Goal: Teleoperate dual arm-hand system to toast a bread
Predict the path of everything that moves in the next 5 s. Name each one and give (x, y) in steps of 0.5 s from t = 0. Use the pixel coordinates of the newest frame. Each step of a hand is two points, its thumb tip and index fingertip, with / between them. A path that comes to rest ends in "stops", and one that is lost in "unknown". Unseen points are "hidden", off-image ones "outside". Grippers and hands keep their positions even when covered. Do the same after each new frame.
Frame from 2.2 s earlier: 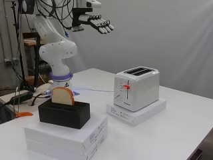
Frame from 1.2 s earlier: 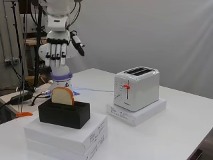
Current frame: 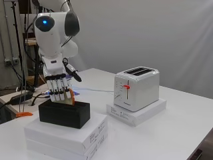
slice of bread: (63, 100) (63, 100) (63, 100) (63, 100) (63, 100) (63, 100) (63, 100) (68, 94) (101, 68) (128, 55) (139, 60)
five-fingered robot hand: (81, 81)/(69, 98) (82, 84)/(68, 101) (83, 73)/(68, 88) (80, 63)/(64, 76) (76, 76)/(60, 94) (76, 80)/(64, 94) (72, 84)/(65, 95) (63, 86)/(61, 90) (94, 61)/(97, 60) (123, 50)/(128, 47) (137, 55)/(142, 52)

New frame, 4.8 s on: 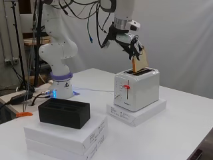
slice of bread: (139, 59) (139, 61) (140, 61) (141, 62) (142, 64) (140, 67) (140, 67) (140, 67) (140, 68) (139, 68) (141, 65)
five-fingered robot hand: (137, 55)/(142, 53) (136, 55)/(142, 51) (137, 55)/(143, 51) (138, 55)/(145, 52) (140, 56)/(148, 53) (141, 55)/(154, 53) (138, 55)/(150, 53) (128, 64)/(138, 57) (132, 63)/(143, 60) (126, 67)/(139, 66) (131, 64)/(141, 61)

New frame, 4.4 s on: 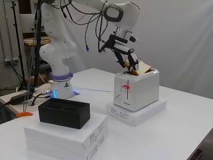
slice of bread: (138, 69) (140, 66) (143, 63) (145, 60) (144, 63) (143, 67) (141, 69) (142, 71) (143, 72) stops
five-fingered robot hand: (125, 67)/(138, 67) (130, 64)/(141, 62) (136, 61)/(144, 56) (141, 58)/(146, 51) (140, 59)/(146, 54) (137, 62)/(145, 58) (135, 68)/(141, 66) (134, 73)/(134, 79) (132, 79)/(127, 92) (132, 82)/(123, 97) (132, 81)/(123, 95)

